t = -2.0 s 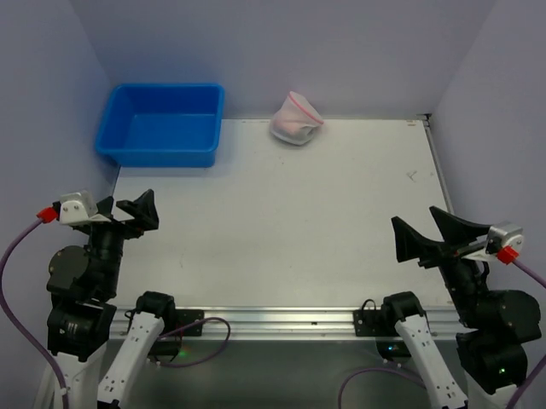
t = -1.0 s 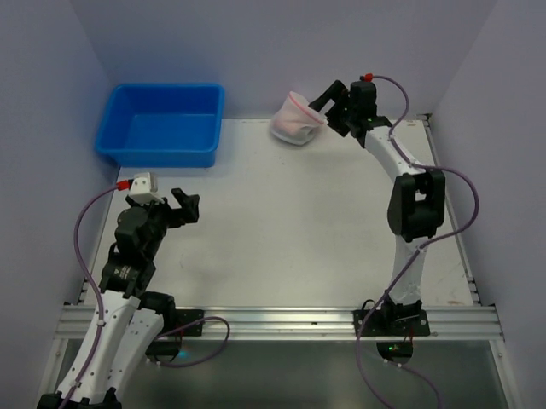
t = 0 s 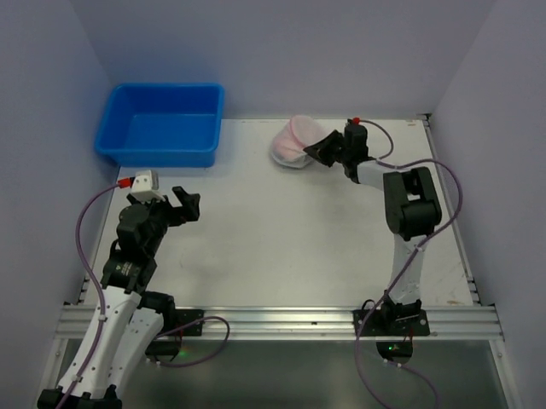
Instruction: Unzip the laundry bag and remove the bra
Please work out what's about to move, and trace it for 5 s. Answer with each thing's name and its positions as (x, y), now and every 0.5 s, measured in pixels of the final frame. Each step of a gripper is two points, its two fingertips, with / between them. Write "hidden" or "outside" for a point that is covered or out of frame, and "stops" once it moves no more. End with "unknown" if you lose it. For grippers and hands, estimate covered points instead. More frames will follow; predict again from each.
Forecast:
white mesh laundry bag with pink zipper: (298, 142) (249, 221) (232, 233) (239, 232) (272, 241) (278, 265) (278, 264) (279, 248) (279, 245) (278, 242) (272, 229)
pink bra: (293, 146) (245, 228) (232, 239) (239, 238) (272, 247) (280, 266) (279, 264) (280, 250) (279, 246) (278, 243) (273, 230)
robot's left gripper: (169, 198)/(198, 194) (194, 209)/(218, 207) (200, 222)/(223, 216) (216, 228)/(236, 221) (257, 240)/(277, 240) (247, 233)/(270, 234) (240, 253)/(264, 254) (238, 256)/(261, 254) (245, 250)/(262, 245) (259, 240)/(259, 240) (259, 225)/(259, 225)
robot's right gripper: (305, 150)/(305, 150) (258, 230)/(270, 235) (263, 230)/(284, 230) (283, 239)/(305, 239) (285, 239)/(307, 237) (284, 245)/(307, 246) (287, 247)/(297, 247) (290, 227)/(290, 227) (288, 225)/(288, 225) (285, 222)/(290, 220) (283, 226)/(298, 217)

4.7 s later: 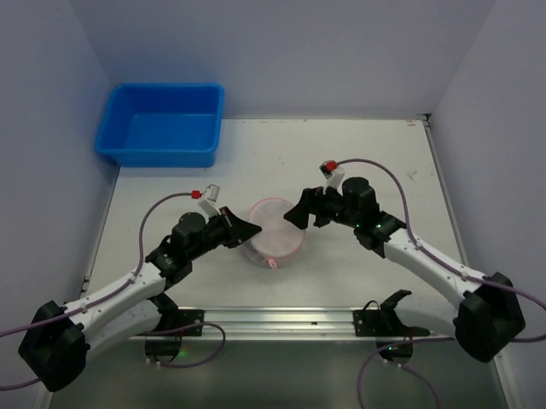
white mesh laundry bag with pink zipper: (275, 232) (269, 226) (266, 222) (265, 222) (263, 220) (261, 217) (258, 215) (250, 215) (260, 217) (279, 212) (288, 212)
pink bra: (276, 234) (270, 227) (267, 223) (266, 223) (264, 221) (261, 219) (258, 217) (251, 216) (260, 220) (280, 214) (288, 215)
robot's left gripper: (260, 228)/(260, 228) (260, 222)/(260, 222) (258, 220)/(258, 220) (257, 220)/(257, 220) (251, 222)/(251, 222) (255, 210)/(258, 209) (235, 208)/(256, 198) (238, 223)/(243, 220) (250, 221)/(250, 221) (256, 197)/(272, 194) (233, 198)/(255, 187)
robot's right gripper: (285, 216)/(304, 209) (272, 246)/(283, 240) (263, 250)/(274, 247) (272, 243)/(276, 242) (292, 236)/(292, 236) (297, 238)/(297, 238) (259, 231)/(259, 231) (255, 231)/(255, 231) (293, 219)/(293, 219) (291, 230)/(291, 229) (269, 231)/(269, 231)

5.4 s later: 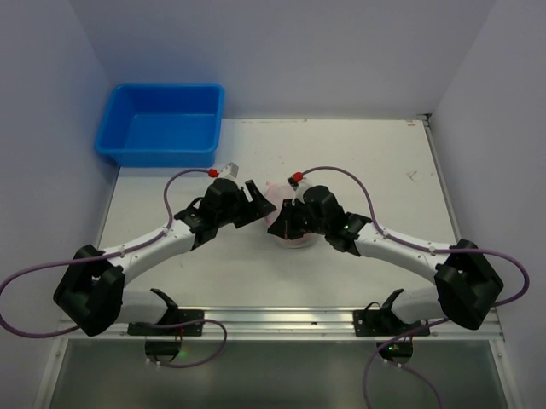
white mesh laundry bag with pink zipper: (291, 215) (282, 213) (283, 210) (282, 212) (282, 213) (277, 210) (276, 218) (272, 220) (272, 222) (273, 227) (273, 222)
pink bra: (291, 217) (283, 216) (282, 215) (284, 213) (284, 214) (278, 208) (276, 215) (273, 217) (272, 219) stops
robot's left gripper: (258, 214)/(274, 207) (259, 211)/(259, 211) (259, 194)/(260, 194) (245, 190)/(267, 182) (266, 210)/(275, 206) (257, 206)/(257, 206) (248, 221)/(252, 220) (226, 224)/(244, 218) (230, 238)/(244, 232) (244, 235)/(250, 233) (242, 231)/(242, 231)
robot's right gripper: (269, 230)/(269, 230) (301, 223)/(301, 223) (307, 224)/(307, 224) (275, 226)/(275, 226) (267, 223)/(267, 223) (310, 216)/(310, 216) (309, 216)/(317, 216) (288, 213)/(312, 205) (276, 218)/(300, 212) (284, 232)/(304, 230) (303, 218)/(321, 217)

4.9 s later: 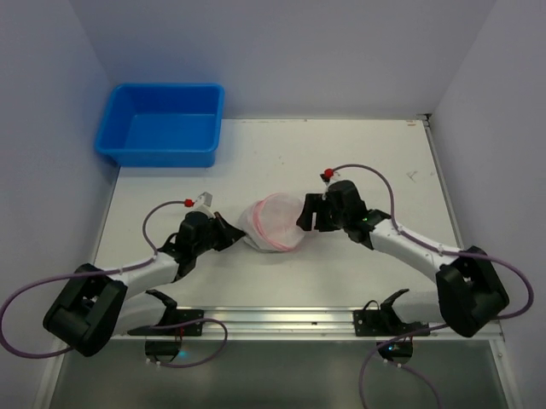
white mesh laundry bag with pink zipper: (273, 222) (270, 222) (270, 224) (270, 225) (276, 223) (287, 230) stops
robot's right gripper: (297, 222)/(315, 221) (291, 209)/(310, 207) (254, 218)/(274, 215) (256, 220)/(260, 219) (310, 219)/(310, 219) (328, 241)/(352, 249) (297, 219)/(320, 223) (287, 222)/(302, 224) (284, 226)/(290, 227) (287, 231)/(291, 231) (294, 232)/(294, 232)

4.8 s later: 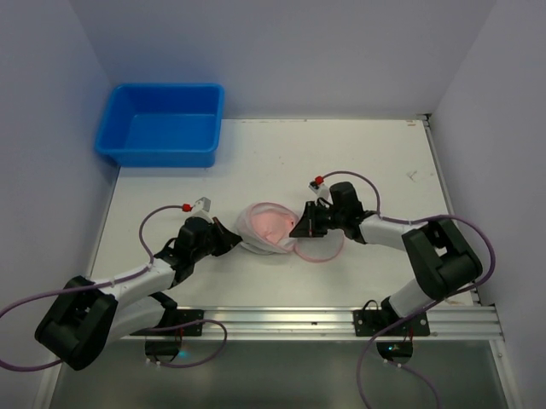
white mesh laundry bag with pink zipper: (288, 232) (290, 228) (293, 230) (295, 232) (297, 233) (302, 234) stops
pink bra: (270, 226) (279, 223) (277, 225) (278, 226) (280, 225) (284, 213) (229, 108) (155, 111) (160, 128) (162, 132) (162, 132)
robot's left gripper: (240, 237)/(240, 237) (222, 225)/(242, 216) (266, 214)/(288, 214) (273, 222)/(295, 224) (277, 221)/(277, 221) (269, 213)/(269, 213) (215, 120)/(215, 120) (145, 108)/(145, 108) (133, 133)/(152, 121) (208, 147)/(230, 141) (285, 215)/(299, 218)
robot's right gripper: (290, 234)/(290, 234) (299, 216)/(299, 216) (299, 221)/(299, 221) (296, 225)/(296, 225) (294, 226)/(295, 226) (303, 228)/(303, 228) (303, 230)/(303, 230) (300, 232)/(300, 232) (300, 236)/(300, 236) (301, 233)/(301, 233) (302, 229)/(303, 229)

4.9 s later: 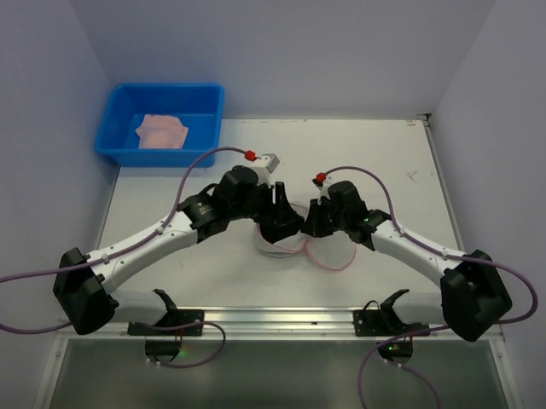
white mesh laundry bag with pink zipper: (304, 236) (304, 236) (305, 237) (307, 238) (302, 239) (302, 242) (304, 245) (302, 244) (295, 233) (292, 228) (292, 230)
black bra: (282, 227) (283, 225) (285, 225) (291, 227) (293, 207) (247, 141) (198, 109) (193, 130) stops
robot's left gripper: (282, 212)/(296, 215) (276, 226)/(294, 228) (290, 231)/(290, 231) (288, 226)/(288, 226) (286, 214)/(286, 214) (237, 122)/(237, 122) (184, 89)/(184, 89) (186, 143)/(199, 139) (192, 126)/(215, 119) (223, 218)/(241, 215) (238, 220)/(251, 218)
robot's right gripper: (302, 229)/(302, 229) (304, 231)/(304, 231) (304, 232)/(304, 232) (309, 233)/(309, 233) (309, 235)/(309, 235) (308, 236)/(308, 236) (306, 237)/(307, 237) (305, 236)/(305, 236) (295, 220)/(296, 220) (290, 209)/(312, 205) (327, 233)/(352, 241)

